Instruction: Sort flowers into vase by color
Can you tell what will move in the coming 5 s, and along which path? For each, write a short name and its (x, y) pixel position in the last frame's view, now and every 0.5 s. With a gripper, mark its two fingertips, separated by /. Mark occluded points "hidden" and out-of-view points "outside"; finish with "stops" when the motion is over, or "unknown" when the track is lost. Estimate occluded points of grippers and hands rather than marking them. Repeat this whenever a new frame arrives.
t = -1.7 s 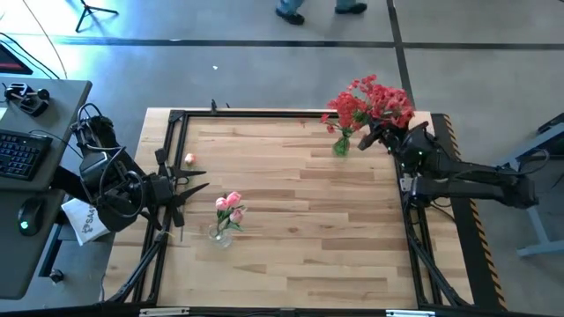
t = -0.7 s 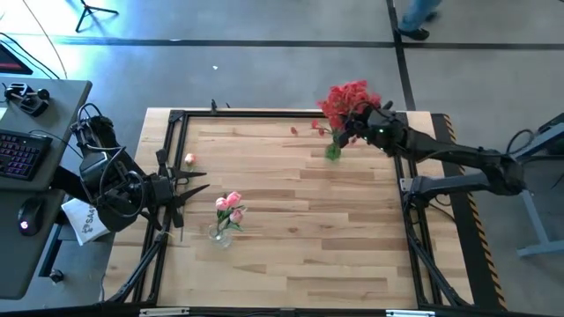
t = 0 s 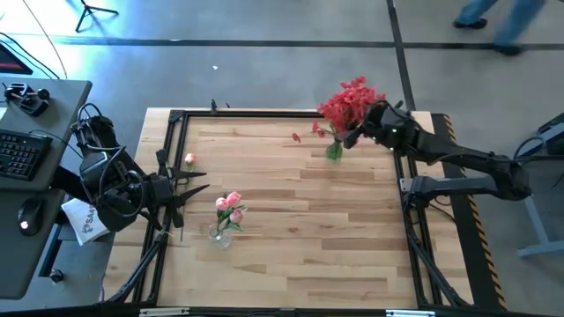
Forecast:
pink tulip: (186, 189) (186, 189) (186, 189) (186, 189) (186, 189) (186, 189) (186, 189) (186, 189) (188, 187) (192, 182) (212, 167)
robot's left gripper: (207, 175)/(210, 184) (207, 175)/(210, 184) (208, 176)/(211, 185) (217, 194)/(219, 204) (204, 204)/(205, 208) (193, 173)/(196, 175) (186, 165)/(193, 168) (186, 170)/(193, 173) (185, 172)/(192, 175) (192, 176)/(196, 178) (219, 156)/(219, 156)
robot's right gripper: (339, 116)/(348, 109) (351, 116)/(358, 109) (350, 118)/(352, 115) (365, 120)/(374, 107) (349, 181)/(347, 164) (338, 197)/(339, 182) (331, 200)/(332, 186) stops

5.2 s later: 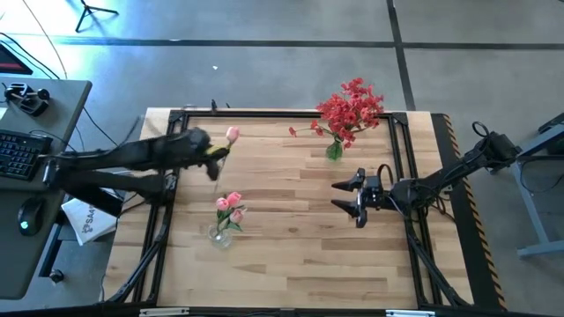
pink tulip: (224, 158) (189, 170) (194, 191) (199, 212) (198, 213) (196, 210) (204, 216) (221, 220) (225, 221) stops
robot's left gripper: (229, 151)/(229, 151) (190, 161)/(190, 161) (212, 197)/(212, 197) (198, 209)/(198, 209) (196, 208)/(196, 208) (191, 206)/(191, 206) (201, 211)/(201, 214) (197, 214)/(192, 226) (198, 237)/(198, 247) (208, 226)/(212, 242) (218, 222)/(223, 239)

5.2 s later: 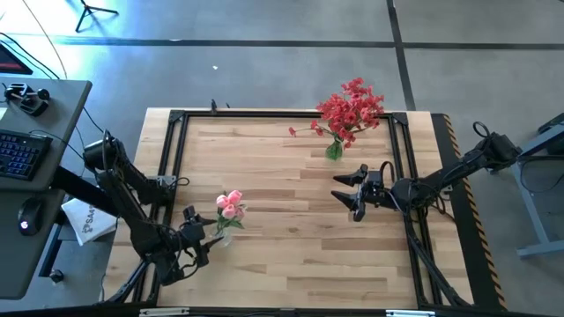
pink tulip: (227, 219) (206, 193) (190, 172) (200, 177) (239, 188) (250, 161) (240, 111) (239, 100) (235, 102) (228, 100) (227, 100)
clear glass vase: (222, 234) (221, 207) (219, 186) (221, 193) (242, 208) (248, 173) (241, 137) (234, 133) (231, 135) stops
robot's left gripper: (220, 221)/(224, 236) (222, 207)/(226, 214) (215, 174)/(220, 179) (222, 179)/(227, 185) (245, 201)/(249, 209) (248, 162)/(253, 168) (240, 125)/(244, 131) (234, 122)/(239, 127) (233, 123)/(239, 130) (222, 124)/(231, 133) (213, 122)/(222, 131)

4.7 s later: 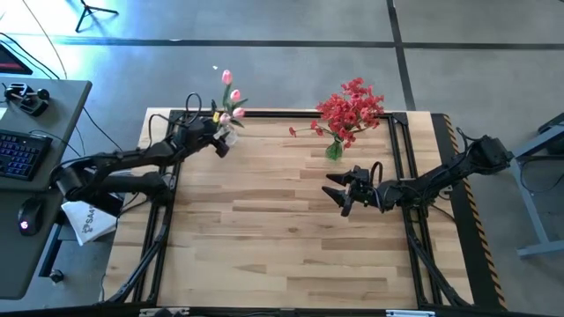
red blossom sprig: (353, 117) (353, 117) (353, 117) (353, 117) (354, 116) (357, 113) (369, 104) (375, 99) stops
green glass vase: (335, 149) (335, 149) (335, 149) (335, 149) (335, 148) (338, 146) (346, 137) (352, 132) stops
robot's left gripper: (220, 123)/(229, 133) (209, 123)/(219, 132) (227, 149)/(233, 160) (227, 180)/(232, 192) (232, 193)/(237, 207) (236, 181)/(243, 193) (240, 181)/(248, 192) (242, 183)/(249, 194) (242, 183)/(249, 195) (241, 184)/(248, 197) (248, 187)/(254, 200)
robot's right gripper: (322, 187)/(326, 177) (322, 190)/(326, 179) (335, 182)/(344, 171) (332, 155)/(342, 147) (333, 146)/(342, 139) (337, 139)/(340, 137) (350, 126)/(354, 124) (350, 134)/(358, 130) (355, 145)/(366, 140) (342, 191)/(343, 186) (357, 201)/(356, 199)

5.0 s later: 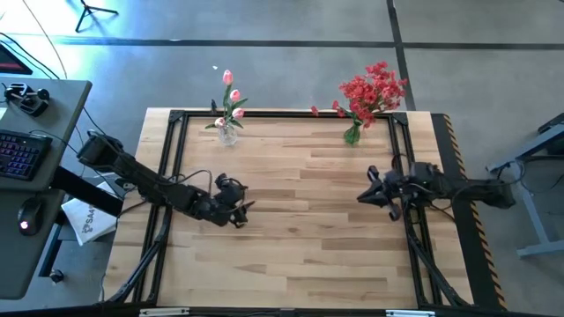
robot's left gripper: (248, 187)/(254, 200) (248, 170)/(250, 184) (227, 164)/(228, 178) (221, 165)/(221, 180) (222, 163)/(223, 177) (223, 166)/(224, 180) (223, 166)/(224, 180) (223, 168)/(224, 182) (223, 175)/(222, 190) stops
robot's right gripper: (357, 201)/(356, 199) (358, 197)/(358, 196) (358, 197)/(358, 196) (359, 197)/(358, 196) (356, 191)/(356, 189) (354, 184)/(354, 183) stops

